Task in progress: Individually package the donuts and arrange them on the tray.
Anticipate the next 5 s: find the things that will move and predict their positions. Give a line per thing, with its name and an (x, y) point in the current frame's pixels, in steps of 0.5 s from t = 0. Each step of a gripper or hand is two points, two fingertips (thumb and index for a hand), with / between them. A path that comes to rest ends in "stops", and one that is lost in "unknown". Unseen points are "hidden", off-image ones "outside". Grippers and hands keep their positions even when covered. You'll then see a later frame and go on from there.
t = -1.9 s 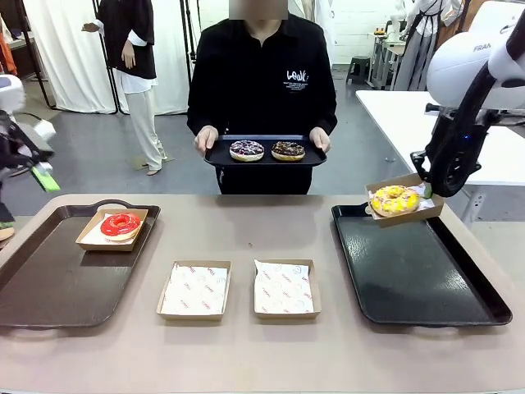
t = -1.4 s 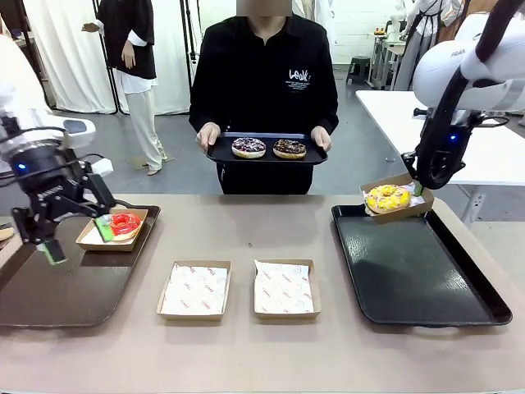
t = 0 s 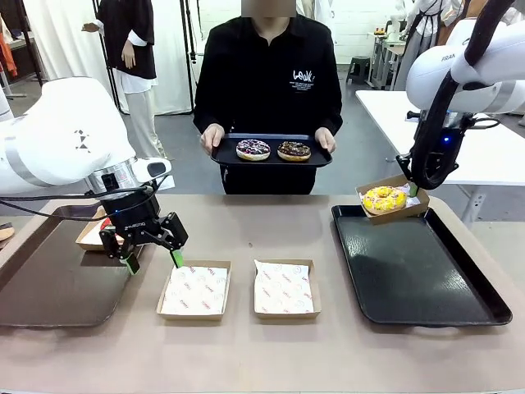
yellow frosted donut: (384, 200) (384, 200) (383, 202) (377, 209) (369, 216) (365, 218) (364, 220) stops
paper-lined cardboard box: (393, 199) (393, 199) (391, 201) (385, 208) (377, 215) (372, 217) (371, 220) (370, 221) (370, 221) stops
robot's left gripper: (179, 266)/(139, 272) (179, 266)/(138, 272) (181, 260)/(141, 266) (184, 263)/(142, 264) (183, 276)/(141, 278) (183, 285)/(140, 286) (184, 289)/(141, 290) (184, 290)/(141, 291) (184, 294)/(151, 296) (178, 294)/(161, 295) (173, 295)/(167, 295)
robot's right gripper: (414, 194)/(414, 194) (414, 194)/(414, 194) (413, 194)/(412, 194) (405, 204)/(404, 204) (398, 211)/(397, 210) (393, 212)/(392, 212) (391, 216)/(390, 216) (391, 216)/(390, 216) (393, 216)/(388, 216) (398, 216)/(383, 215) (407, 214)/(375, 212)

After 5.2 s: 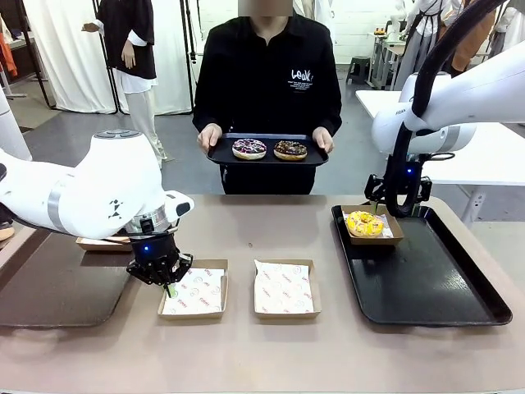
paper-lined cardboard box: (194, 289) (197, 262) (200, 236) (203, 209) (207, 210) (208, 204) stops
white-drizzled dark donut: (249, 149) (248, 150) (247, 151) (246, 153) (246, 152) (245, 157) (230, 171) (215, 194) (211, 202) stops
chocolate sprinkle donut: (290, 150) (289, 152) (288, 153) (287, 154) (287, 154) (287, 156) (287, 156) (287, 156) (285, 157) (280, 158) (273, 158)
small black serving tray: (267, 150) (266, 151) (265, 151) (264, 152) (264, 151) (264, 154) (264, 154) (264, 154) (262, 155) (257, 156) (250, 157)
hand on the left: (212, 145)/(206, 153) (211, 146)/(205, 153) (211, 146)/(204, 153) (211, 147)/(203, 154) (221, 134)/(212, 144) (258, 151)/(251, 161) (246, 164)/(236, 172) (235, 189)/(226, 199) (223, 178)/(213, 187) (202, 150)/(194, 156) (194, 153)/(188, 158)
hand on the right: (322, 148)/(328, 153) (320, 148)/(327, 153) (319, 149)/(325, 154) (317, 149)/(324, 154) (317, 149)/(324, 154) (317, 150)/(324, 155) (316, 151)/(324, 155) (316, 151)/(324, 155) (315, 151)/(322, 156) (310, 152)/(317, 157) (303, 152)/(310, 157)
robot's left gripper: (171, 295)/(170, 295) (170, 294)/(170, 294) (170, 245)/(170, 245) (176, 210)/(176, 210) (181, 209)/(181, 209) (182, 203)/(181, 203) stops
robot's right gripper: (408, 213)/(375, 211) (410, 208)/(376, 204) (447, 196)/(419, 178) (513, 226)/(499, 197) outside outside stops

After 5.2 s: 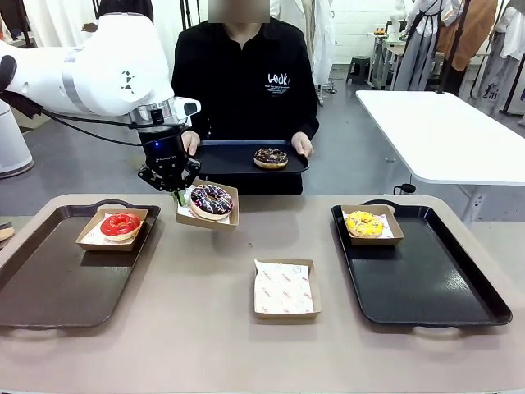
paper-lined cardboard box: (208, 205) (165, 197) (120, 194) (77, 206) (56, 217) (56, 217) (50, 218) (28, 228) (15, 248) (20, 264) (21, 267)
white-drizzled dark donut: (211, 202) (172, 195) (130, 191) (90, 204) (67, 216) (68, 216) (62, 217) (38, 227) (26, 247) (30, 262) (32, 264)
chocolate sprinkle donut: (271, 158) (276, 157) (282, 155) (288, 153) stops
small black serving tray: (248, 158) (253, 156) (259, 155) (264, 152) stops
hand on the left: (191, 154)/(185, 158) (197, 153)/(190, 158) (203, 152)/(195, 157) (209, 149)/(202, 155) stops
hand on the right: (300, 153)/(308, 158) (306, 152)/(314, 157) (312, 151)/(320, 156) (317, 149)/(325, 154) stops
robot's left gripper: (181, 203)/(180, 203) (169, 195)/(169, 195) (93, 189)/(93, 189) (44, 206)/(43, 206) (28, 213)/(28, 213) (29, 214)/(28, 214) (26, 216)/(25, 216) outside outside outside outside
robot's right gripper: outside (523, 246)/(512, 217) (451, 229)/(425, 205) (398, 231)/(362, 218) (387, 238)/(349, 228) (388, 236)/(350, 225) (385, 236)/(347, 226) (354, 243)/(312, 240) (335, 257)/(295, 258) (336, 269)/(296, 270) (336, 268)/(296, 269)

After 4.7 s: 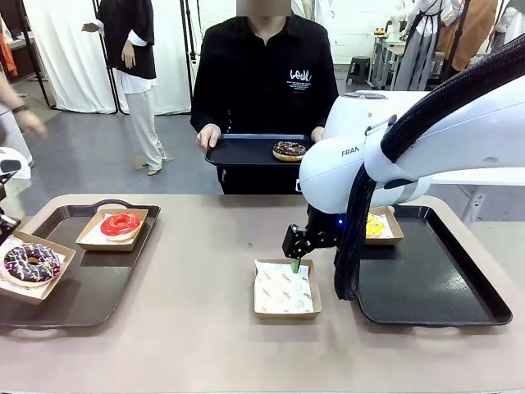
paper-lined cardboard box: (21, 267) (21, 267) (29, 268) (42, 272) (48, 273) (50, 273) (50, 274) (51, 279) stops
paper-lined cardboard box: (286, 289) (286, 289) (286, 289) (286, 289) (286, 289) (286, 289) (286, 289) (286, 289) (284, 290) (280, 281) (276, 244)
white-drizzled dark donut: (32, 264) (32, 264) (39, 265) (52, 270) (57, 270) (59, 270) (59, 271) (59, 275) stops
hand on the left: (211, 147)/(204, 154) (211, 147)/(204, 154) (211, 148)/(204, 154) (211, 148)/(204, 154) (211, 148)/(204, 154) (211, 148)/(204, 154) (211, 147)/(205, 153) (212, 146)/(206, 153) (212, 145)/(206, 153) (212, 145)/(206, 153) (231, 138)/(224, 146)
robot's left gripper: outside outside outside (14, 270)/(14, 270) (21, 270)/(20, 270) (23, 271)/(22, 271) (36, 270)/(8, 269) (42, 268)/(1, 267) (43, 266)/outside (37, 262)/outside outside
robot's right gripper: (336, 268)/(296, 270) (336, 268)/(296, 269) (333, 278)/(291, 276) (332, 283)/(290, 282) (332, 286)/(291, 284) (332, 287)/(291, 285) (317, 293)/(306, 293) (313, 292)/(312, 292) (312, 291)/(312, 291) (311, 283)/(310, 283) (318, 214)/(318, 214)

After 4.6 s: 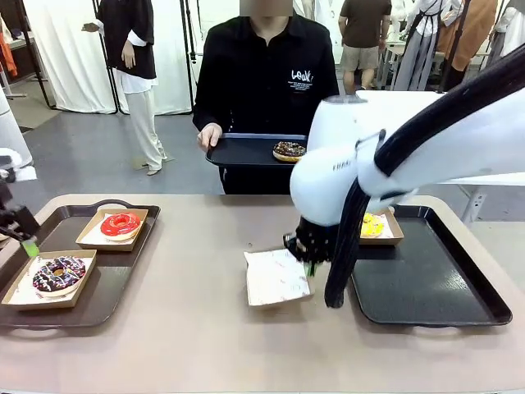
paper-lined cardboard box: (279, 278) (275, 236) (271, 193) (271, 174) (273, 178) (274, 177) (275, 180) (274, 180) (289, 178) (359, 175) (421, 209)
chocolate sprinkle donut: (290, 151) (288, 151) (287, 150) (285, 152) (280, 151) (267, 154) (273, 177) (273, 178) (285, 178) (352, 175) (413, 210)
small black serving tray: (267, 150) (265, 151) (263, 152) (262, 152) (262, 153) (263, 153) (263, 154) (259, 156) (251, 158) (244, 158) (250, 157)
hand on the left: (212, 145)/(206, 153) (235, 137)/(229, 144) (258, 128)/(252, 136) (287, 135)/(281, 150) (287, 143)/(282, 154) (284, 150)/(275, 157) (288, 161)/(282, 174) (242, 132)/(236, 140) (194, 151)/(190, 160) (189, 153)/(183, 159) (194, 154)/(187, 160)
hand on the right: outside outside (317, 146)/(323, 151) (317, 146)/(323, 151) (317, 148)/(323, 153) (317, 148)/(324, 153) (317, 148)/(324, 153) (316, 149)/(322, 154) outside (299, 154)/(307, 158) (304, 149)/(311, 153)
robot's left gripper: (31, 257)/outside outside outside outside outside stops
robot's right gripper: (310, 273)/(310, 273) (319, 202)/(318, 202) (302, 174)/(302, 174) (303, 171)/(302, 171) (304, 174)/(303, 174) (304, 173)/(304, 173) (304, 173)/(304, 173) (304, 173)/(304, 173) (308, 166)/(307, 166) (386, 161)/(386, 161) (454, 199)/(454, 199)

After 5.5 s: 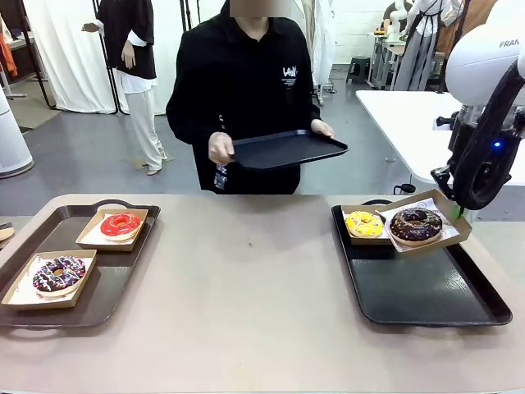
paper-lined cardboard box: (424, 223) (427, 222) (426, 235) (425, 253) (424, 268) (423, 273) stops
chocolate sprinkle donut: (416, 227) (418, 226) (418, 239) (418, 256) (417, 271) (415, 275) (418, 278) stops
small black serving tray: (285, 149) (323, 134) (345, 122) (380, 119) (414, 123) (432, 132) (438, 142) (440, 146) stops
hand on the left: (232, 154)/(230, 162) (285, 141)/(283, 149) (332, 134)/(328, 140) (387, 134)/(380, 141) (436, 139)/(427, 147) (452, 146)/(445, 156) (456, 158)/(451, 167) (460, 164)/(456, 171) (463, 167)/(459, 172) stops
hand on the right: (327, 135)/(333, 138) (347, 117)/(353, 119) (357, 105)/(355, 109) (373, 101)/(366, 106) (396, 110)/(389, 113) (413, 120)/(406, 122) (420, 127)/(413, 129) stops
robot's right gripper: (457, 215)/(456, 215) (459, 214)/(458, 214) (458, 223)/(458, 223) (457, 249)/(456, 249) (457, 264)/(456, 264) (464, 269)/(441, 267) (468, 265)/(436, 262) (478, 263)/(436, 260) (483, 263)/(439, 259) (476, 225)/(448, 205) outside

